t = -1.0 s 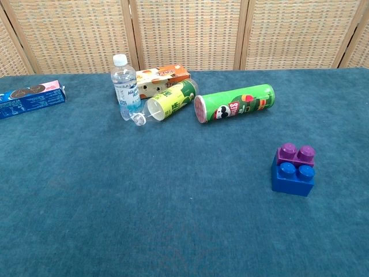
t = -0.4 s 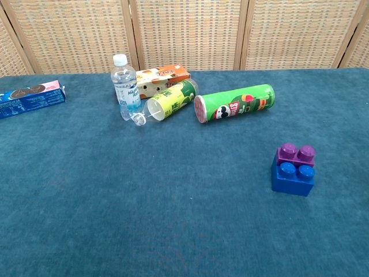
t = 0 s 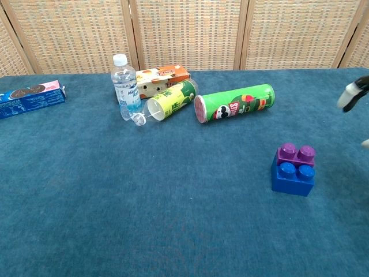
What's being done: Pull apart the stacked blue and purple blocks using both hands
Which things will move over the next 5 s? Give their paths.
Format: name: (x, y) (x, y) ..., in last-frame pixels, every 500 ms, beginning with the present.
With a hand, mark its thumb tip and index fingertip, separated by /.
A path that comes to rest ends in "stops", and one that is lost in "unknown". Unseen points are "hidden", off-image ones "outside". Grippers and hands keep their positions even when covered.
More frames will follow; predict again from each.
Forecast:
blue block: (292, 176) (292, 175) (288, 172) (290, 174) (280, 164) (242, 124) (192, 105) (169, 99) (168, 100) (170, 97) (118, 108)
purple block: (295, 157) (294, 156) (287, 154) (292, 155) (284, 145) (249, 105) (205, 86) (184, 80) (184, 81) (187, 77) (218, 70)
left robot hand: outside outside outside outside outside outside (113, 117)/(138, 56) (137, 119)/(160, 61) (155, 117)/(168, 76) (163, 114)/(165, 77) (107, 122)/(117, 87)
right robot hand: (362, 144)/(339, 106) (308, 151)/(295, 130) (298, 147)/(285, 135) (294, 159)/(286, 140) (281, 145)/(281, 134) (249, 104)/(250, 92) (204, 84)/(207, 74) (183, 78)/(188, 69) (183, 80)/(188, 70) (186, 76)/(191, 67) (218, 67)/(222, 57)

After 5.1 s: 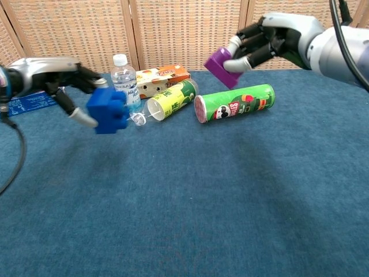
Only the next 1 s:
blue block: (108, 110) (85, 121) (82, 125)
purple block: (224, 68) (237, 127) (221, 161)
left robot hand: (96, 124)/(108, 89) (49, 142)/(71, 96) outside
right robot hand: (224, 65)/(228, 55) (258, 118)/(244, 80) (313, 86)/(319, 42)

